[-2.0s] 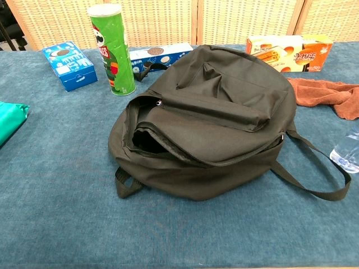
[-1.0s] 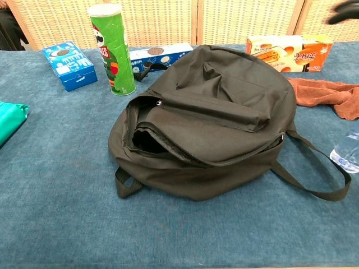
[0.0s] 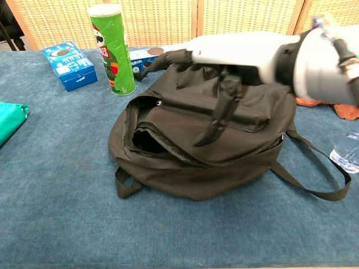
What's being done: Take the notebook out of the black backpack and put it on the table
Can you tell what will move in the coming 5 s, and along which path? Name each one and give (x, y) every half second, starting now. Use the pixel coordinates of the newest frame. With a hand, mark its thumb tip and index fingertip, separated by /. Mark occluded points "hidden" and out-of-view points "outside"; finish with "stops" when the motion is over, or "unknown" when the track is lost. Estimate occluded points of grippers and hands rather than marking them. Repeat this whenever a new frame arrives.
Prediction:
black backpack: (205, 124) (205, 124) (205, 124) (205, 124) (205, 122) (204, 114) (204, 111) (206, 110) (206, 108) (205, 106) (205, 104)
left robot hand: outside outside outside outside outside (10, 119)/(45, 38) (102, 132)/(140, 78) (152, 149)/(189, 102) (154, 153)/(196, 102) (151, 167)/(197, 120) (159, 160)/(206, 118)
right robot hand: (194, 145)/(140, 77) (159, 169)/(126, 94) (165, 147)/(138, 80) (198, 135)/(179, 98) (214, 92)/(195, 59) (227, 57)/(212, 27) (232, 52)/(222, 21) (228, 48)/(222, 18) (234, 31)/(229, 5) (228, 27)/(230, 0) (231, 18)/(234, 0)

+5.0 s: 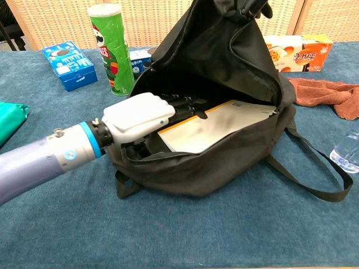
black backpack: (205, 104) (206, 103) (206, 102) (206, 101) (208, 101) (210, 105) (211, 109) (211, 115) (211, 119) (211, 121) (210, 126)
white notebook with yellow spine: (217, 132) (217, 123) (221, 117) (222, 114) (207, 108) (150, 94) (35, 70) hidden (31, 144) (37, 147) (37, 147)
left robot hand: (159, 160)/(206, 118) (178, 150)/(221, 118) (191, 138)/(221, 118) (195, 127)/(208, 121) (180, 108)/(194, 98) (144, 82)/(164, 52) outside outside (0, 112)/(11, 71) outside outside
right robot hand: (231, 18)/(234, 0) (237, 11)/(241, 0) (241, 8)/(245, 0) (242, 7)/(246, 0) (259, 5)/(260, 0) (276, 19)/(275, 2) (279, 44)/(276, 12) (279, 59)/(269, 30) (277, 72)/(262, 44) (282, 83)/(248, 44) (313, 106)/(243, 45)

